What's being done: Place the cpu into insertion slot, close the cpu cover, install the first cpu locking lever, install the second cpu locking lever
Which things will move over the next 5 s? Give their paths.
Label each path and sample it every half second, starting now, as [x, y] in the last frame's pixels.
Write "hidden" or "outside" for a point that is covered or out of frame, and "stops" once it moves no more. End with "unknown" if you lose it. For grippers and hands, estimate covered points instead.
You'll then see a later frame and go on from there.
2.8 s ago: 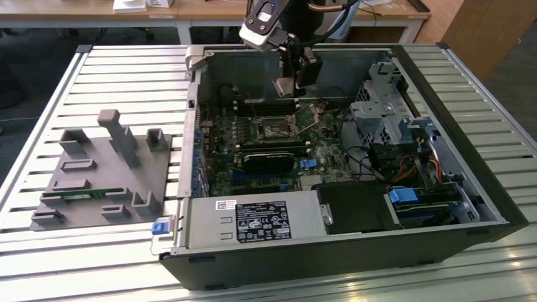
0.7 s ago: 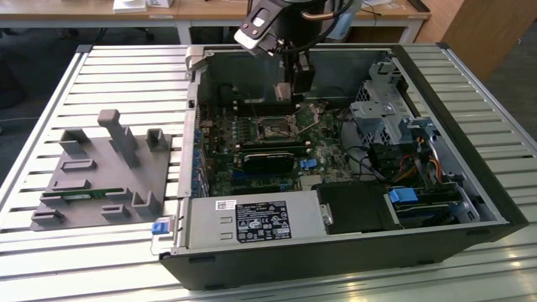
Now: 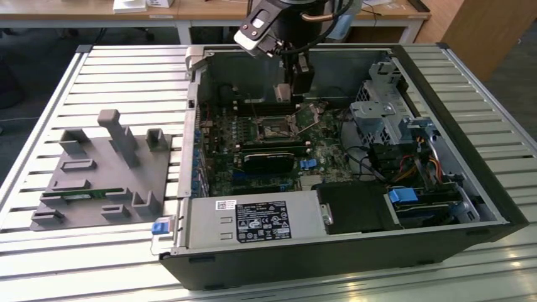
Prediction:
silver CPU: [287, 91] [287, 92] [287, 93] [287, 93] [287, 94] [286, 96] [286, 98] [286, 99] stops

